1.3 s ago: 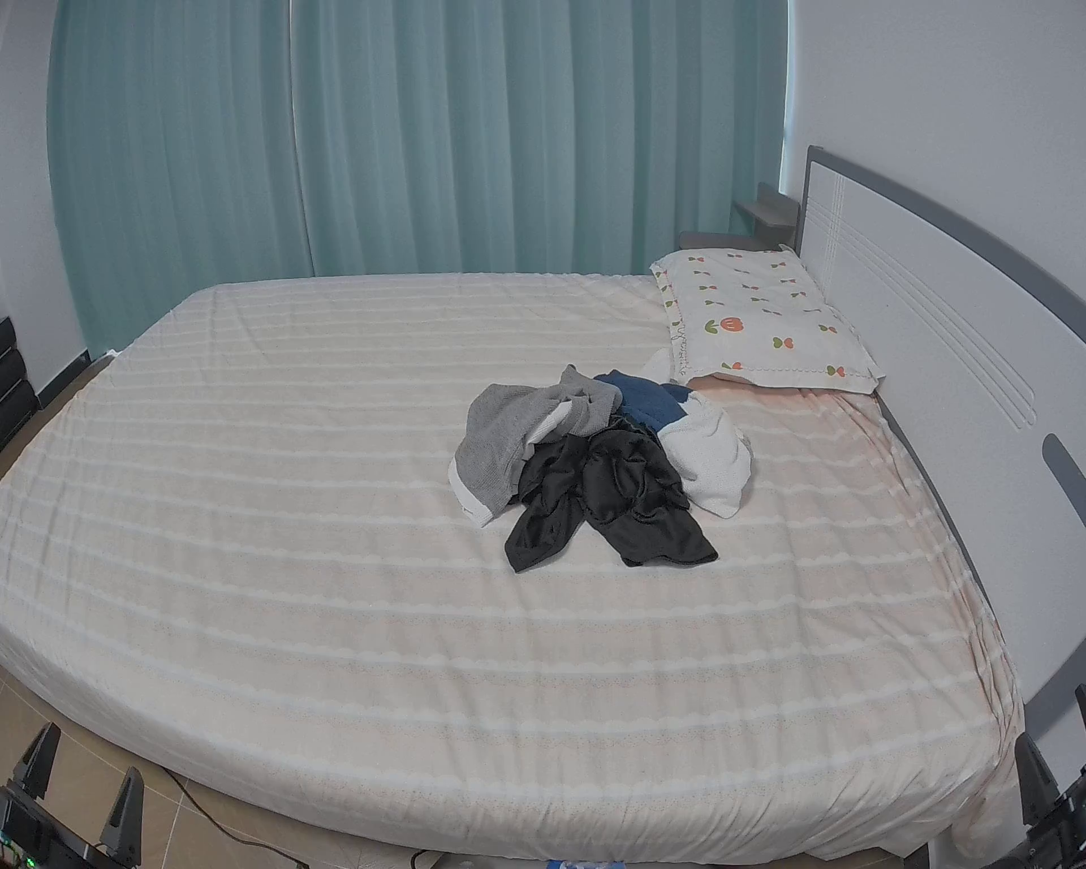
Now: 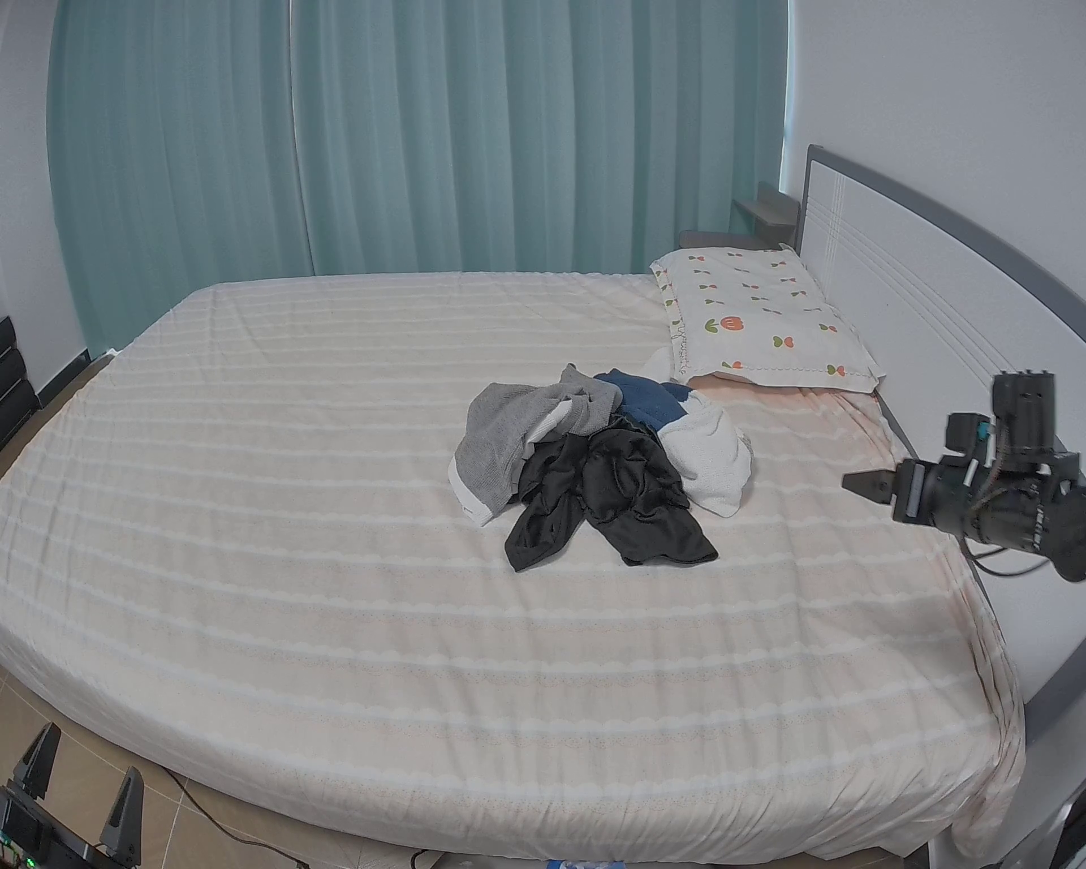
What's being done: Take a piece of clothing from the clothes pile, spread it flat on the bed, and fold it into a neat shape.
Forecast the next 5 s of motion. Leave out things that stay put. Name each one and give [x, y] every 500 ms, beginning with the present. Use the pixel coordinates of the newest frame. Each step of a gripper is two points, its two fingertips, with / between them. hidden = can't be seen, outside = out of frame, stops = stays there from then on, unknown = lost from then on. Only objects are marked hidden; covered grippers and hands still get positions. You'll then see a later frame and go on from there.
black T-shirt: [608, 496] [608, 496] [608, 496] [608, 496] [605, 494] [606, 497] [618, 511] [644, 536] [669, 558] stops
robot's left gripper: [56, 725]/[133, 769] [56, 725]/[133, 769] [56, 726]/[133, 769] [56, 726]/[133, 769] [56, 725]/[133, 769] [56, 725]/[133, 769] [56, 725]/[133, 768] [56, 725]/[133, 769] [10, 652]/[67, 700] [136, 601]/[214, 654] [329, 585]/[421, 619]
robot's right gripper: [848, 475]/[912, 487] [745, 474]/[807, 501] [696, 511]/[756, 535] [666, 527]/[725, 548] [656, 535]/[704, 551] [682, 547]/[686, 548] [710, 573]/[713, 574] [793, 593]/[796, 593] [853, 578]/[856, 578] [858, 576]/[860, 577] [849, 585]/[851, 585]

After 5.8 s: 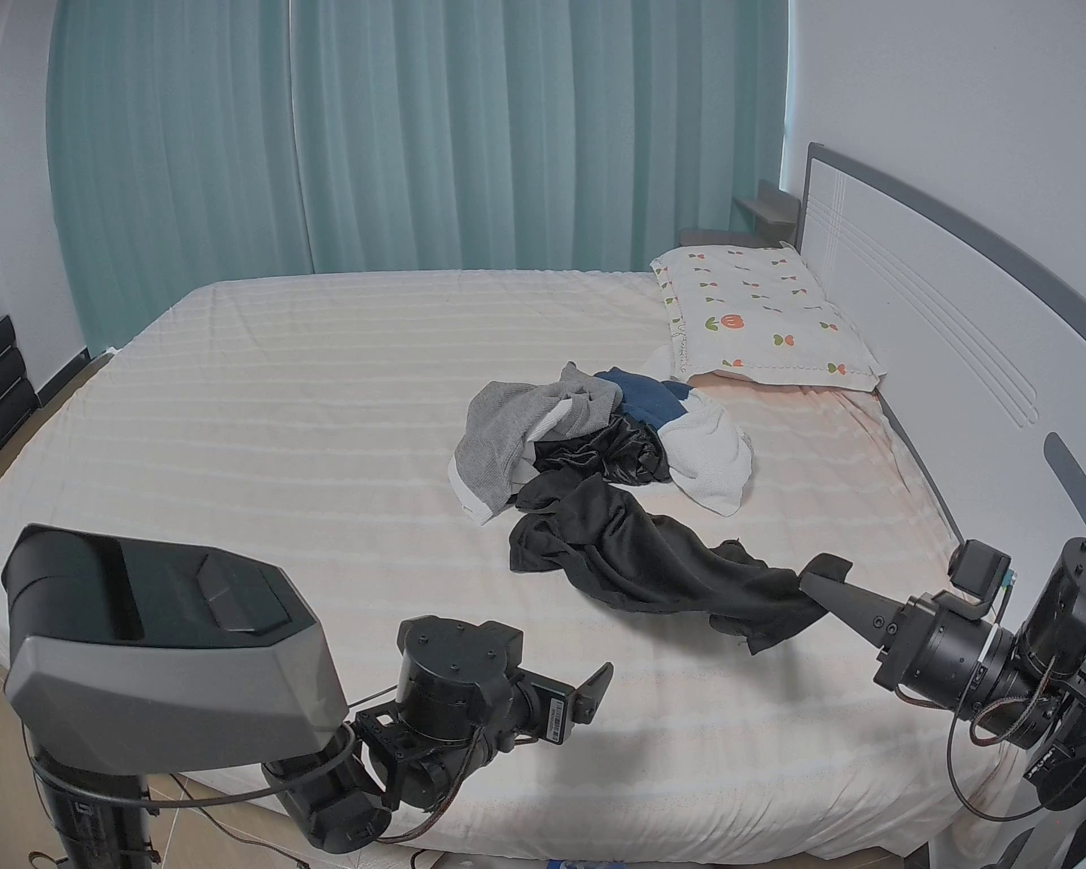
black T-shirt: [658, 563] [653, 565] [703, 562] [726, 552] [719, 572] [706, 587] [660, 599] [653, 597] [641, 615] [631, 618] [620, 597]
robot's left gripper: [511, 635]/[605, 665] [523, 610]/[615, 631] [517, 593]/[604, 605] [481, 581]/[562, 583] [503, 587]/[540, 586] [506, 580]/[510, 579] [454, 521]/[459, 520] [400, 462]/[406, 461] [393, 527]/[398, 525] [401, 573]/[406, 571] [402, 578]/[407, 576]
robot's right gripper: [813, 574]/[815, 574] [787, 546]/[789, 546] [846, 482]/[846, 482] [869, 405]/[868, 405] [850, 412]/[850, 414] [841, 439]/[842, 441] [815, 488]/[817, 489] [840, 420]/[842, 422] [830, 446]/[832, 448] [814, 483]/[816, 485] [812, 488]/[815, 490]

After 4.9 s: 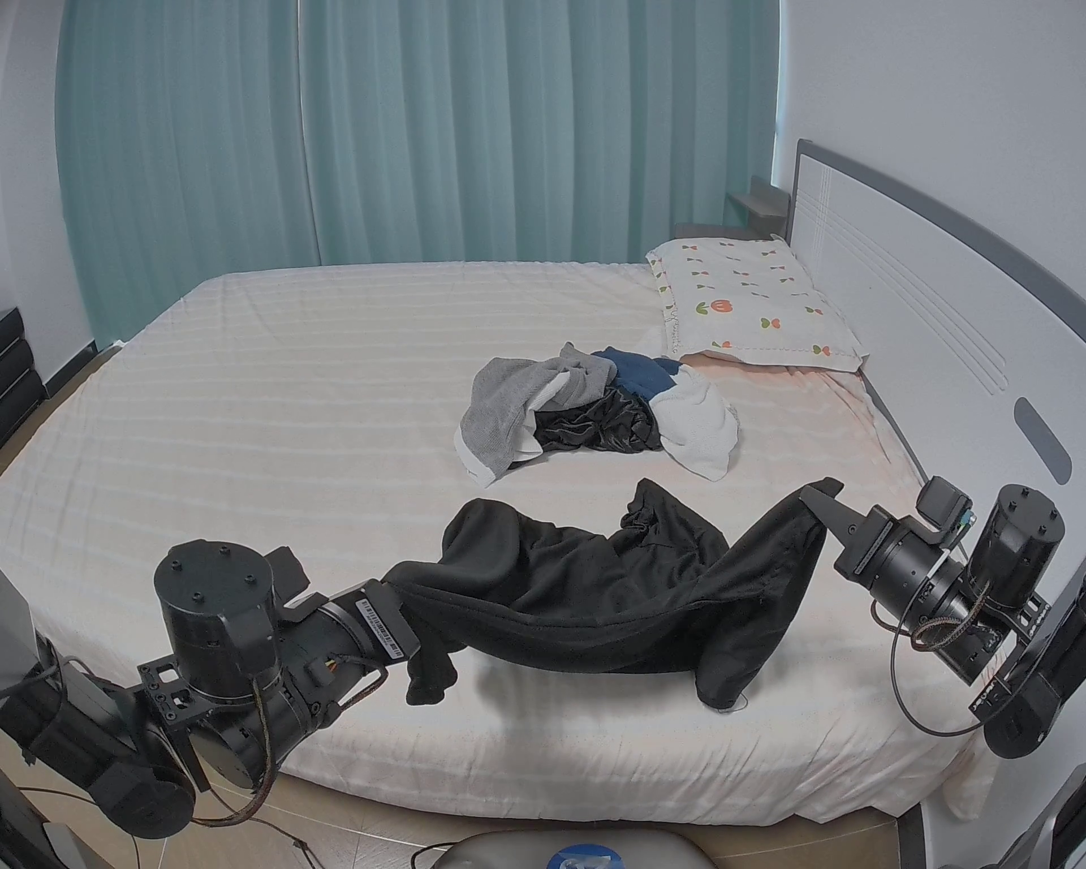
black T-shirt: [621, 597] [614, 594] [620, 599] [626, 603] [635, 611] [643, 619] [649, 625] [650, 629] [639, 612] [641, 563] [607, 460]
robot's left gripper: [402, 579]/[406, 577] [395, 568]/[400, 566] [381, 550]/[385, 547] [377, 551]/[381, 549] [380, 554]/[384, 552] [376, 556]/[381, 554] [376, 558]/[381, 555] [379, 560]/[384, 558] [388, 567]/[393, 565] [354, 517]/[358, 514] [292, 349]/[296, 344]
robot's right gripper: [812, 488]/[815, 489] [805, 494]/[808, 495] [802, 490]/[805, 492] [810, 469]/[813, 471] [807, 470]/[810, 472] [805, 464]/[808, 466] [802, 464]/[805, 466] [803, 470]/[806, 472] [810, 473]/[813, 474] [890, 379]/[892, 381] [959, 135]/[960, 141]

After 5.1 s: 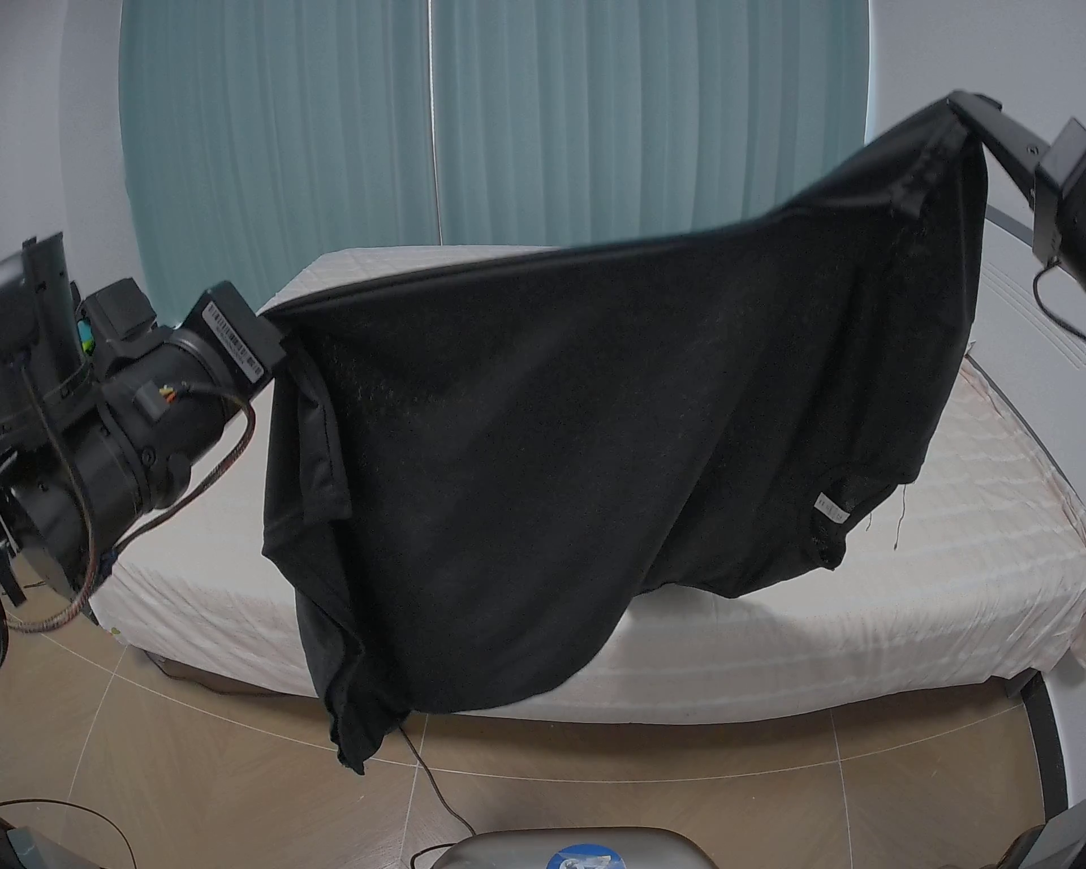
black T-shirt: [596, 433] [598, 440] [593, 494] [587, 559] [576, 611] [565, 634] stops
robot's left gripper: [281, 324]/[286, 319] [317, 311]/[321, 306] [361, 349]/[365, 345] [398, 409]/[401, 405] [395, 481]/[436, 444] [355, 501]/[409, 455] [345, 516]/[399, 470] [348, 551]/[397, 496] [341, 545]/[388, 486] [332, 615]/[379, 555] [348, 636]/[385, 567]
robot's right gripper: [963, 89]/[964, 95] [880, 121]/[883, 125] [834, 191]/[837, 194] [790, 290]/[794, 292] [735, 378]/[785, 401] [734, 463]/[792, 482] [738, 545]/[795, 560] [737, 601]/[791, 618] [733, 620]/[782, 645] [724, 637]/[772, 659] [739, 663]/[742, 664]

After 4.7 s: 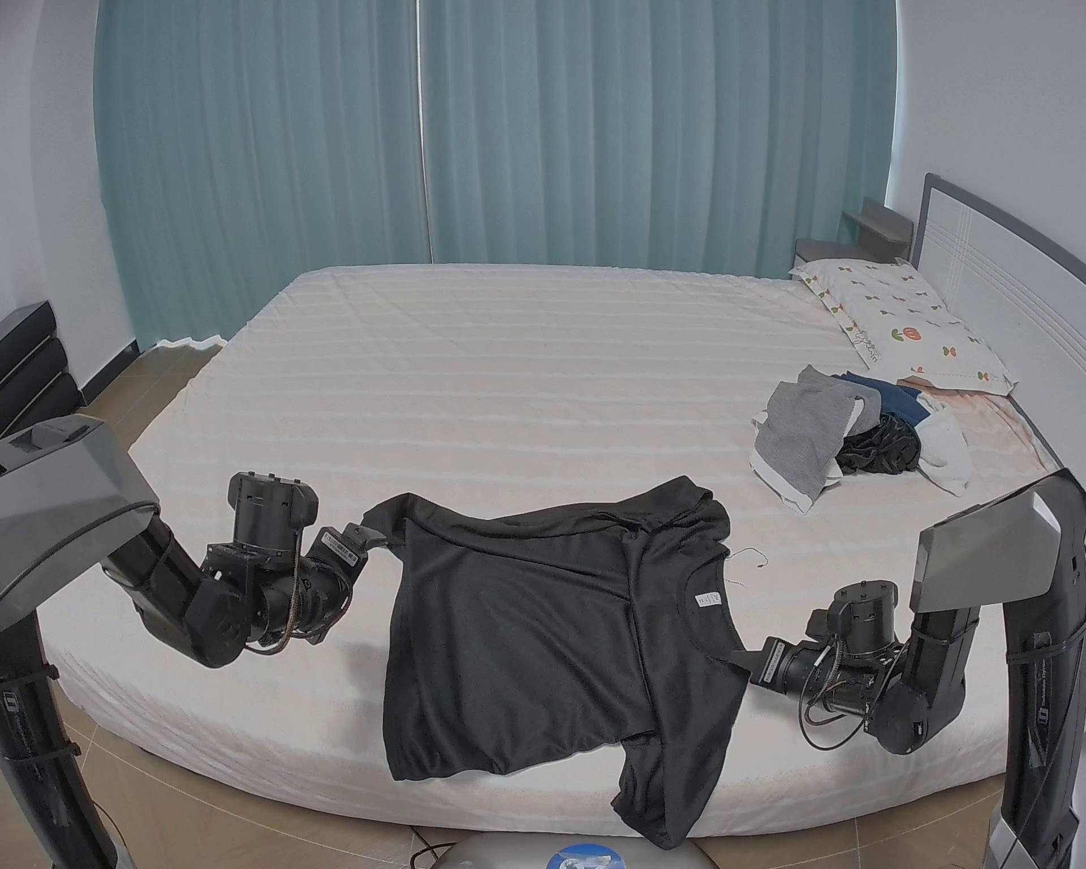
black T-shirt: [563, 640] [563, 640] [563, 640] [577, 639] [594, 637] [614, 633] [625, 631] [635, 628] stops
robot's left gripper: [340, 608]/[380, 540] [348, 651]/[387, 584] [355, 651]/[390, 584] [353, 665]/[391, 600] [351, 679]/[393, 618] [349, 695]/[398, 641] [368, 724]/[428, 681] [379, 734]/[444, 697] [395, 728]/[462, 695] [416, 717]/[437, 708] [389, 694]/[393, 692]
robot's right gripper: [734, 650]/[750, 656] [754, 654]/[759, 655] [718, 645]/[772, 661] [738, 655]/[742, 656] [823, 617]/[825, 618] [864, 595]/[865, 597] [880, 583]/[882, 585] [893, 578]/[895, 580] [892, 576]/[893, 578] [891, 576]/[893, 577] [872, 570]/[896, 594]

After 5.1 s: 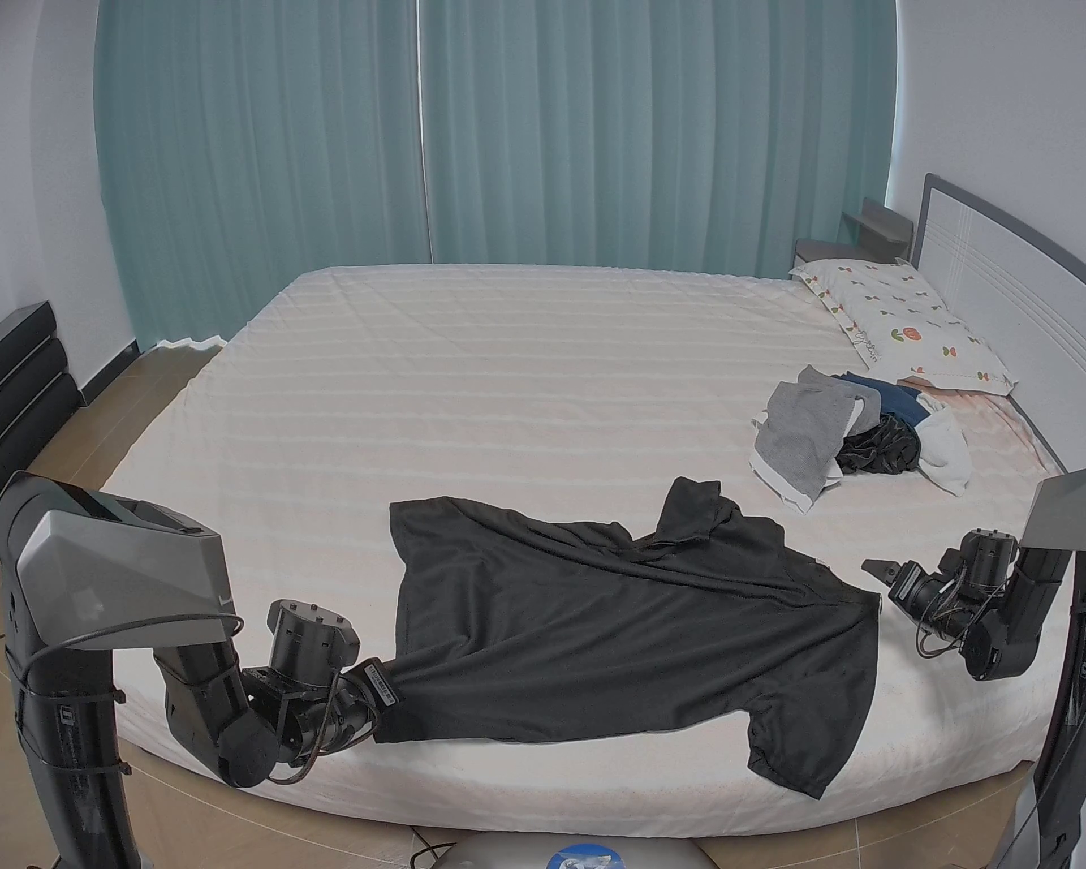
black T-shirt: [636, 625] [626, 623] [623, 623] [623, 623] [614, 639] [606, 654] [600, 667] [596, 670] [596, 670] [596, 687] [596, 693]
robot's left gripper: [382, 688]/[386, 686] [345, 662]/[348, 660] [338, 659]/[342, 657] [339, 660]/[342, 657] [332, 673]/[336, 670] [316, 711]/[320, 709] [308, 744]/[312, 743] [276, 743]/[349, 730] [282, 695]/[349, 665] [295, 661]/[349, 614] [322, 587]/[368, 533]
robot's right gripper: [869, 561]/[901, 593] [860, 580]/[898, 612] [822, 663]/[867, 673] [802, 707]/[838, 710] [845, 726]/[847, 726] [851, 771]/[853, 771] [849, 774]/[852, 774] [823, 774]/[873, 762] [838, 699]/[884, 708] [834, 697]/[878, 708] [828, 700]/[873, 710]

